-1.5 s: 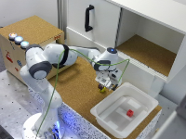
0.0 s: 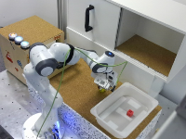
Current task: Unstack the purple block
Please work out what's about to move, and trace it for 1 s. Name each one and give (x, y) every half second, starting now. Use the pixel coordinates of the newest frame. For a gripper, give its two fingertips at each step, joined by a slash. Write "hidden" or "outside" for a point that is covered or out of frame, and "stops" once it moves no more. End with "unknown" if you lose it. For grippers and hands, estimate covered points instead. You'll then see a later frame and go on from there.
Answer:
purple block: (101, 87) (96, 85) (96, 85)
robot gripper: (99, 88)/(106, 90) (97, 83)/(105, 85) (96, 79)/(103, 81)

